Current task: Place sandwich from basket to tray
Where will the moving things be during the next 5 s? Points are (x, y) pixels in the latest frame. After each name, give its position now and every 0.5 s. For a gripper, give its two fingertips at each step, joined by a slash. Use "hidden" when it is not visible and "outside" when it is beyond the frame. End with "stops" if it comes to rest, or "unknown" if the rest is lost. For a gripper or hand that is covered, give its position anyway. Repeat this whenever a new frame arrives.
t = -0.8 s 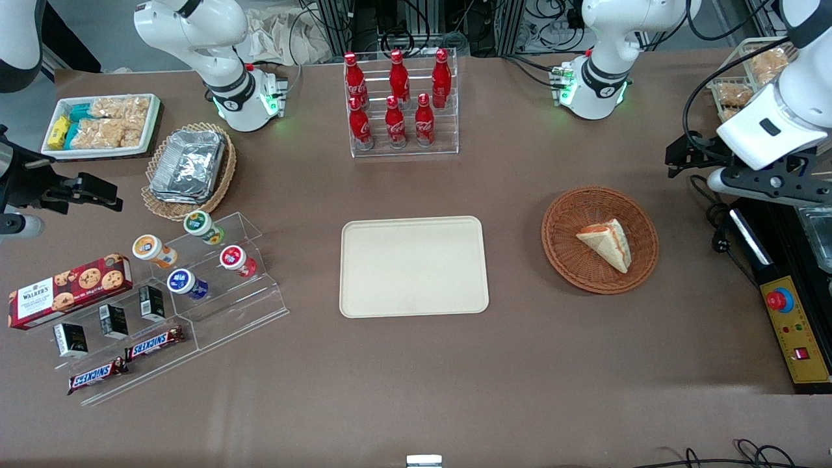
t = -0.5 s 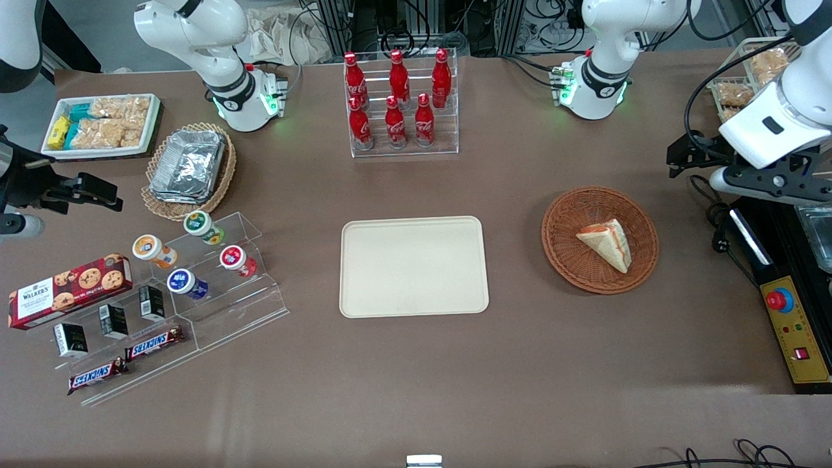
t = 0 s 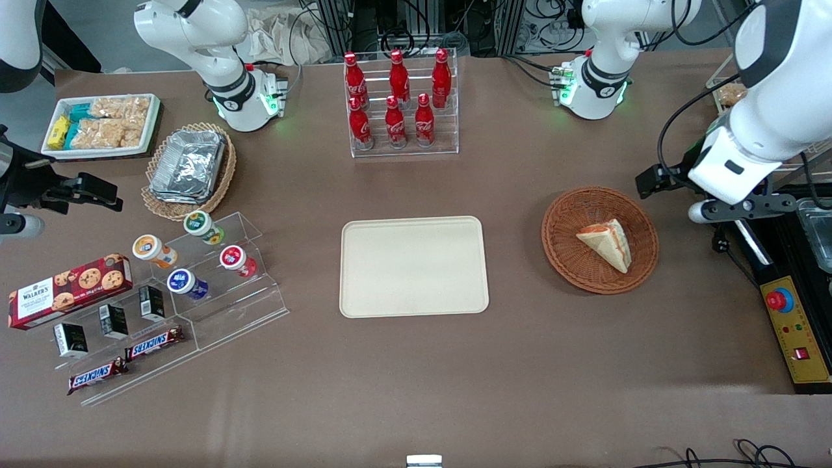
triangular sandwich: (607, 243) (607, 243) (607, 243) (607, 243) (608, 243) (611, 241) (619, 239) (568, 235) (506, 241) (455, 266) (458, 271)
gripper: (642, 194)/(691, 190) (627, 231)/(657, 209) (629, 245)/(648, 218) (620, 252)/(632, 224) (612, 247)/(624, 219) (608, 245)/(617, 224) (616, 234)/(624, 225) (603, 222)/(611, 218) (479, 215)/(489, 213) (453, 251)/(461, 251) (458, 259)/(466, 258)

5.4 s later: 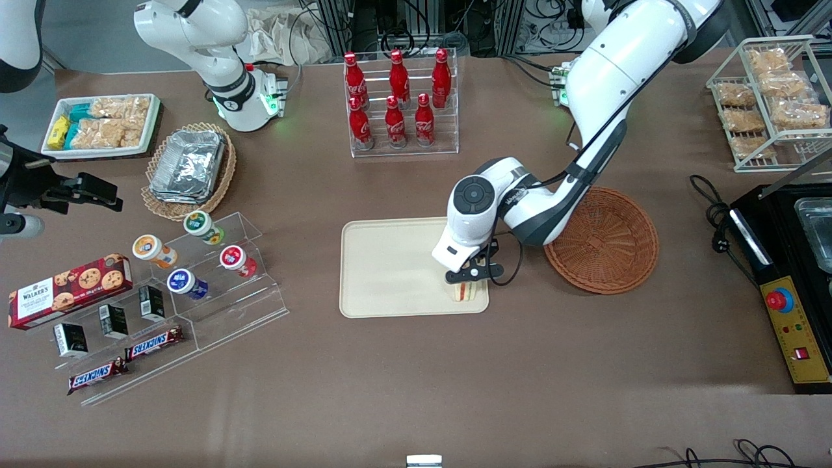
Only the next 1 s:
gripper: (456, 264)/(474, 261) (453, 274)/(488, 261) (512, 242)/(555, 230)

